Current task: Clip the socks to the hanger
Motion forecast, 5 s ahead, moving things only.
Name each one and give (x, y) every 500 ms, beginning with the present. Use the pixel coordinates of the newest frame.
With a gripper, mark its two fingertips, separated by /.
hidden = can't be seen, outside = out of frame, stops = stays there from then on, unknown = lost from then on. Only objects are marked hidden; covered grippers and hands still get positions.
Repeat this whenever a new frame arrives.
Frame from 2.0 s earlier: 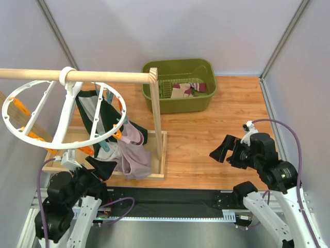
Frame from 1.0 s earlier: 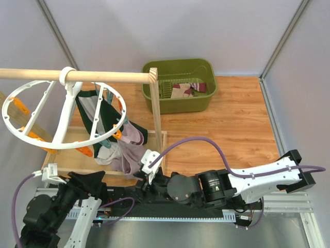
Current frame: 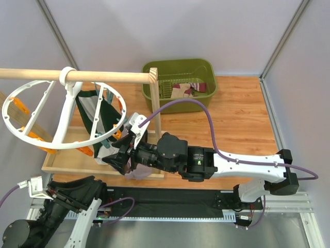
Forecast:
white round clip hanger: (64, 114) (64, 114) (67, 114) (70, 114) (70, 115) (68, 117) (75, 112) (86, 100) (86, 97) (81, 101) (80, 104)
teal clothes clip: (103, 144) (103, 144) (107, 136) (118, 129) (120, 133) (118, 136) (119, 135) (122, 130) (119, 129) (117, 130) (116, 132)
robot's left gripper: (93, 176)/(100, 180) (92, 175)/(99, 179) (96, 166)/(102, 174) (103, 143)/(107, 152) (106, 143)/(108, 152) (102, 146)/(107, 156) (106, 151)/(108, 158) (108, 148)/(113, 153) (106, 138)/(111, 141) (108, 141)/(109, 145) (106, 140)/(107, 145)
robot's right gripper: (102, 158)/(111, 145) (98, 151)/(105, 142) (105, 143)/(106, 143) (120, 136)/(121, 135) (123, 140)/(124, 140) (121, 145)/(121, 144) (124, 144)/(124, 143) (127, 140)/(127, 139) (124, 136)/(125, 136) (121, 141)/(122, 141) (119, 142)/(120, 142)

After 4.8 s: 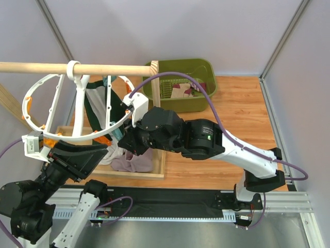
white round clip hanger: (79, 105) (83, 101) (86, 97) (87, 99) (85, 103) (84, 103) (84, 102) (83, 101) (82, 98) (80, 97) (77, 98)
teal clothes clip: (117, 132) (114, 133) (112, 133) (112, 133) (114, 133) (113, 135) (110, 135) (108, 133) stops
robot's left gripper: (106, 145)/(106, 149) (107, 139)/(110, 146) (106, 136)/(110, 144) (106, 136)/(111, 145) (105, 135)/(110, 140) (107, 130)/(109, 134) (107, 132)/(110, 135) (106, 130)/(111, 133) (106, 128)/(111, 130) (108, 126)/(108, 126) (107, 125)/(107, 125)
robot's right gripper: (120, 142)/(121, 142) (118, 144)/(118, 144) (115, 144)/(116, 144) (116, 143)/(116, 143) (119, 144)/(120, 143) (118, 145)/(119, 145) (115, 145)/(115, 144) (110, 143)/(110, 142) (111, 141)/(111, 140) (110, 139)/(112, 137) (113, 158)/(127, 144)

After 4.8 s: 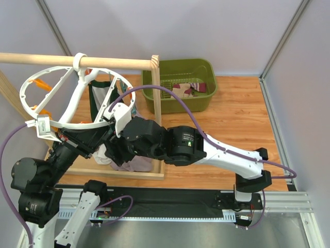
teal clothes clip: (107, 129) (108, 133) (110, 136) (111, 134) (112, 132) (112, 133) stops
beige and maroon striped sock: (188, 88) (188, 88) (188, 88) (188, 88) (188, 88) (187, 90) (187, 98) (188, 99) (187, 99) (185, 99) (184, 95)
green plastic basket: (179, 85) (179, 85) (179, 85) (179, 85) (179, 85) (179, 85) (182, 92) stops
robot's right gripper: (106, 152)/(116, 142) (156, 158)/(169, 144) (189, 111)/(207, 111) (175, 77)/(193, 79) (174, 79)/(188, 80) (178, 92)/(191, 94) (182, 100)/(196, 104) (176, 92)/(189, 96) (170, 91)/(181, 94) (178, 93)/(178, 93) (186, 73)/(186, 73)

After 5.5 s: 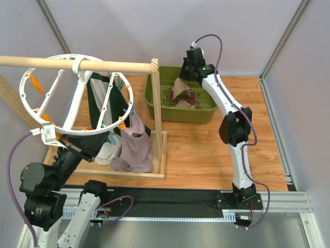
teal clothes clip: (109, 137) (109, 137) (109, 137) (109, 137) (109, 137) (109, 138) (108, 139) (108, 142) (106, 146) (104, 149) (104, 150)
beige and maroon striped sock: (181, 90) (179, 97) (179, 98) (179, 98) (179, 97) (181, 92) (182, 87) (184, 85) (193, 104) (184, 143) (161, 173)
robot's left gripper: (108, 131)/(108, 131) (108, 131)/(108, 131) (107, 131)/(107, 131) (107, 131)/(107, 131) (107, 131)/(107, 131) (107, 131)/(107, 131) (105, 133)/(105, 133) (106, 136)/(106, 136) (103, 139)/(103, 139) (101, 142)/(101, 142) (101, 144)/(101, 144)
robot's right gripper: (180, 76)/(180, 76) (169, 91)/(177, 94) (179, 73)/(190, 79) (185, 90)/(194, 94) (184, 94)/(190, 96) (187, 94)/(187, 94) (195, 74)/(195, 74) (189, 73)/(189, 73) (199, 78)/(199, 78) (192, 154)/(192, 154) (150, 157)/(150, 157)

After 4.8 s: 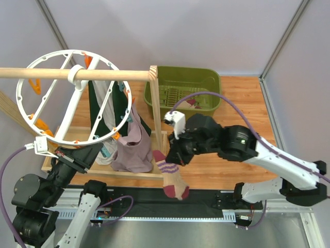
white round clip hanger: (74, 97) (74, 97) (74, 97) (74, 97) (74, 97) (74, 97) (74, 98) (74, 103) stops
teal clothes clip: (104, 150) (104, 150) (104, 150) (104, 150) (104, 150) (104, 150) (104, 149) (102, 143) (101, 143) stops
beige and maroon striped sock: (172, 176) (144, 166) (131, 174) (125, 176) (125, 170) (122, 173) (121, 170) (121, 167) (112, 161) (112, 162) (110, 159)
robot's left gripper: (101, 143)/(101, 143) (101, 143)/(101, 143) (101, 144)/(101, 144) (101, 144)/(101, 144) (101, 144)/(101, 144) (101, 144)/(101, 144) (100, 145)/(102, 144) (101, 155)/(105, 150) (95, 163)/(100, 159) (95, 175)/(102, 170) (79, 180)/(87, 179)
robot's right gripper: (167, 161)/(167, 161) (138, 158)/(138, 158) (128, 163)/(128, 163) (124, 163)/(124, 163) (122, 161)/(122, 161) (116, 161)/(116, 161) (116, 159)/(116, 159) (113, 157)/(116, 154) (120, 161)/(129, 147) (135, 165)/(146, 150) (112, 166)/(125, 150)

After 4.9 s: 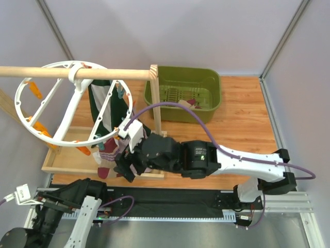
white round clip hanger: (74, 104) (74, 104) (72, 102) (71, 100) (71, 98) (72, 100) (72, 100) (72, 99) (74, 97) (83, 106) (79, 106)
teal clothes clip: (100, 143) (100, 144) (96, 145) (92, 146) (74, 147) (84, 140) (85, 142) (87, 141) (98, 135) (130, 116) (125, 126)
beige and maroon striped sock: (109, 159) (113, 162) (109, 162) (105, 162) (96, 163) (98, 156) (98, 159) (100, 159) (105, 156) (137, 140) (135, 146)
robot's left gripper: (80, 180)/(88, 178) (95, 177)/(103, 174) (100, 171)/(107, 169) (102, 174)/(109, 170) (103, 171)/(110, 162) (100, 164)/(106, 153) (106, 164)/(113, 158) (103, 173)/(111, 165) (102, 174)/(109, 166) (106, 170)/(111, 165) (108, 160)/(114, 157)
robot's right gripper: (114, 168)/(127, 151) (131, 146)/(145, 132) (129, 145)/(143, 129) (96, 152)/(98, 149) (78, 165)/(88, 154) (120, 162)/(134, 146) (88, 177)/(100, 160) (83, 156)/(99, 143) (105, 137)/(109, 135) (136, 120)/(143, 115) (137, 142)/(152, 127)

